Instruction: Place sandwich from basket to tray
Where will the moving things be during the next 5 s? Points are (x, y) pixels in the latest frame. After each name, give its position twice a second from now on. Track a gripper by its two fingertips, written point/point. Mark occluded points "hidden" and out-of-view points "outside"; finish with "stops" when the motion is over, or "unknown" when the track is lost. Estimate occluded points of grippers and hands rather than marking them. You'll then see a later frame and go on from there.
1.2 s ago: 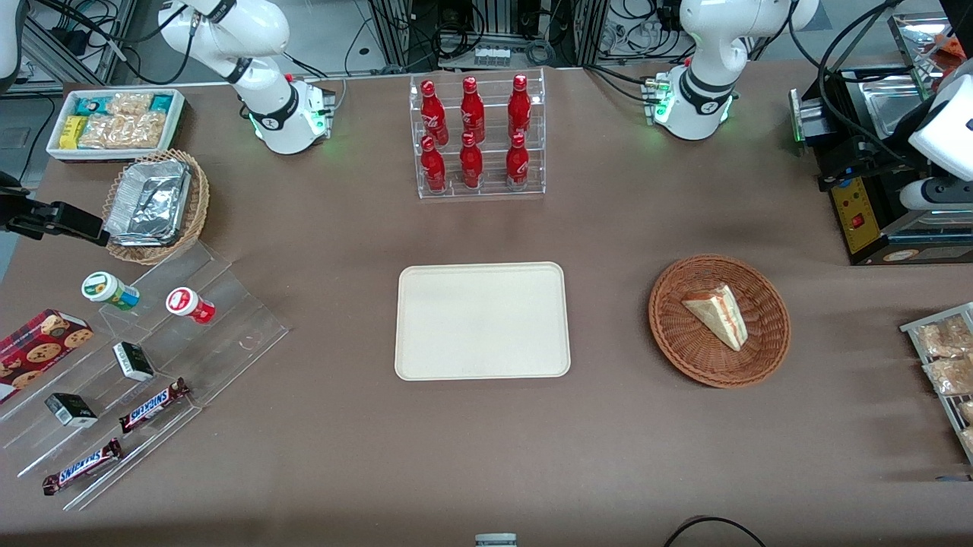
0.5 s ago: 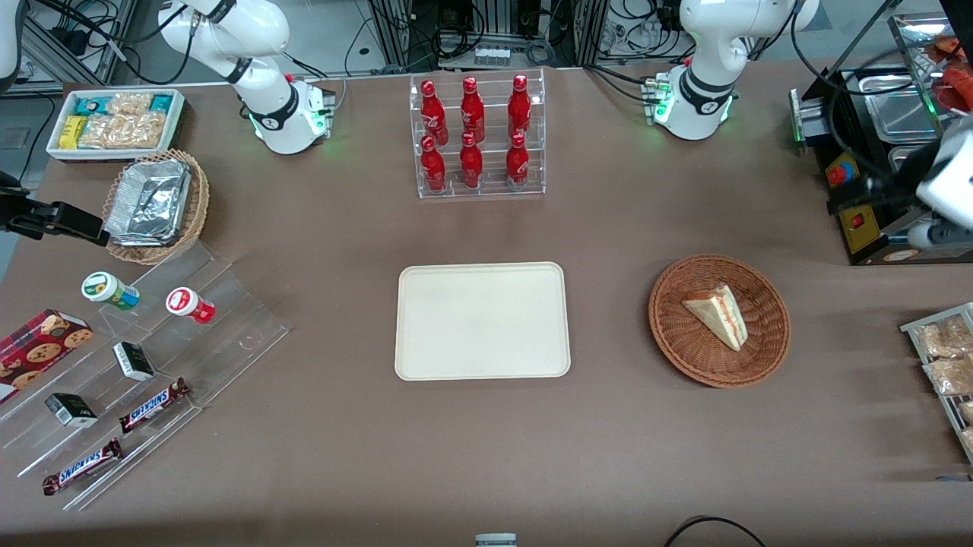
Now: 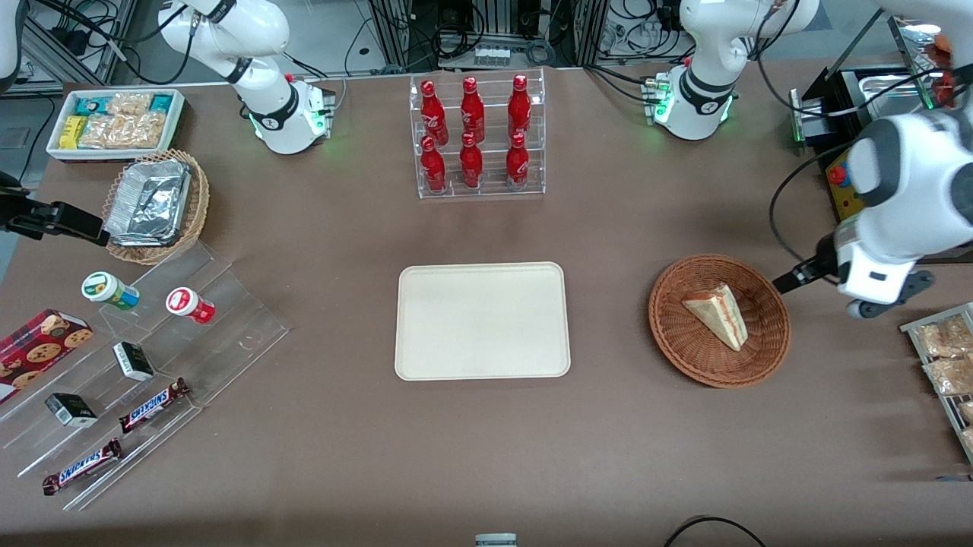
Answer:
triangular sandwich: (719, 315) (719, 315) (719, 315) (719, 315) (717, 315) (632, 315) (551, 315) (501, 322) (488, 320) stops
gripper: (779, 285)/(819, 263) (729, 302)/(757, 273) (715, 312)/(742, 284) (708, 316)/(726, 295) (712, 307)/(719, 300) (635, 287)/(645, 281) (540, 294)/(550, 291) (495, 306)/(504, 304) (483, 305)/(495, 304) (467, 307)/(507, 303) (530, 283)/(579, 268)

